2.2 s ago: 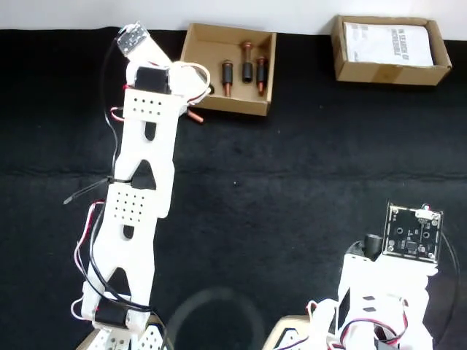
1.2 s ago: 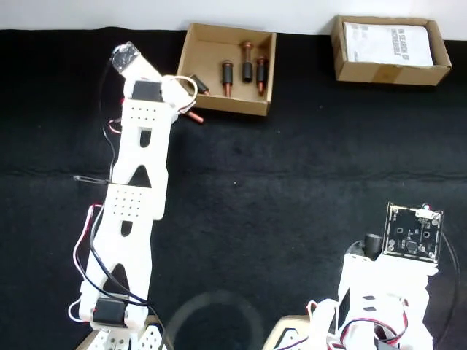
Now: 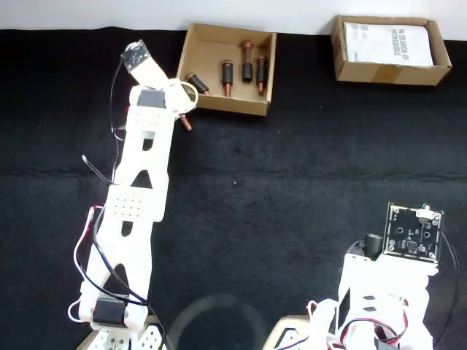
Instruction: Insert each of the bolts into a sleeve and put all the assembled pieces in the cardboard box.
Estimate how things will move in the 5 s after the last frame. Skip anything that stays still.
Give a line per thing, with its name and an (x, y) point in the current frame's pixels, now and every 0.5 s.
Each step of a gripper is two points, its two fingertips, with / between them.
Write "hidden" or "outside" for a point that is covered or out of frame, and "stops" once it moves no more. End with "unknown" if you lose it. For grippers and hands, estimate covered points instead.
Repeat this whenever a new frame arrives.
copper bolt: (180, 113) (174, 76) (169, 39) (145, 14) (66, 55) (89, 129) (189, 80) (268, 88) (269, 96) (268, 117) (263, 146)
black sleeve: (372, 246) (362, 208) (352, 170) (336, 142) (304, 152) (296, 156) (279, 162) (264, 169) stops
left gripper: (174, 112)/(182, 108) (168, 80)/(179, 78) (162, 48)/(176, 48) (138, 26)/(156, 29) (60, 64)/(84, 68) (83, 135)/(103, 140) (185, 81)/(200, 88) (262, 88)/(276, 96) (263, 98)/(278, 104) (262, 119)/(276, 124) (258, 145)/(271, 149)
right gripper: (362, 241)/(382, 246) (351, 202)/(371, 208) (341, 163)/(361, 170) (324, 135)/(346, 141) (292, 146)/(315, 148) (283, 150)/(307, 150) (266, 157)/(289, 155) (251, 166)/(273, 160) stops

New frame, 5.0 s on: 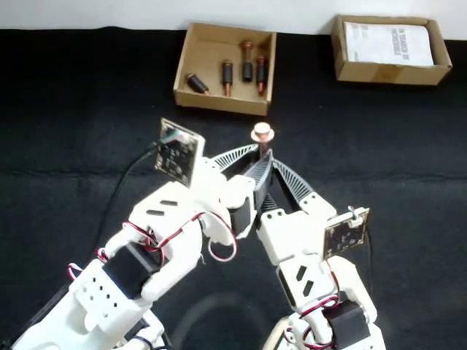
copper bolt: (263, 146) (266, 156) (272, 158) (291, 123) (279, 34) (247, 7) (256, 4) hidden hidden hidden (236, 79)
black sleeve: (265, 170) (266, 169) (272, 161) (291, 126) (280, 38) (247, 7) (256, 7) hidden hidden hidden (240, 82)
left gripper: (258, 145)/(271, 149) (249, 161)/(279, 172) (233, 174)/(275, 189) (182, 179)/(225, 187) (157, 197)/(197, 203) (126, 192)/(137, 192) (138, 179)/(142, 178) (143, 180)/(148, 180) (144, 186)/(149, 185) (145, 192)/(150, 191) (145, 192)/(150, 191)
right gripper: (252, 166)/(274, 160) (254, 163)/(277, 158) (259, 154)/(284, 149) (276, 119)/(308, 113) (259, 31)/(293, 20) (229, 5)/(258, 3) (243, 5)/(267, 8) (244, 25)/(266, 17) (240, 48)/(260, 27) (235, 71)/(255, 37) (249, 53)/(274, 37)

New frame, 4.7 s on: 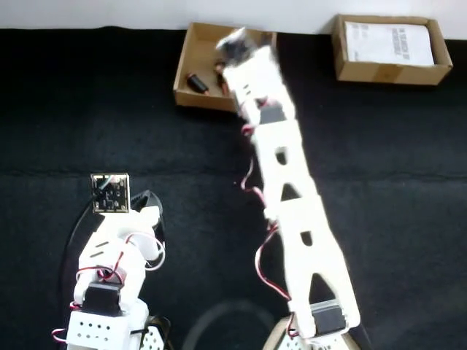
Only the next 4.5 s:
left gripper: (145, 192)/(150, 191) (145, 192)/(150, 191) (145, 192)/(150, 191) (145, 203)/(150, 202) (144, 214)/(150, 214) (140, 234)/(145, 234) (137, 251)/(143, 251) stops
right gripper: (240, 60)/(263, 34) (255, 48)/(281, 39) (282, 64)/(293, 61) (296, 125)/(305, 122) (310, 185)/(317, 183) (310, 234)/(316, 232) (307, 255)/(312, 254) (301, 260)/(307, 259) stops

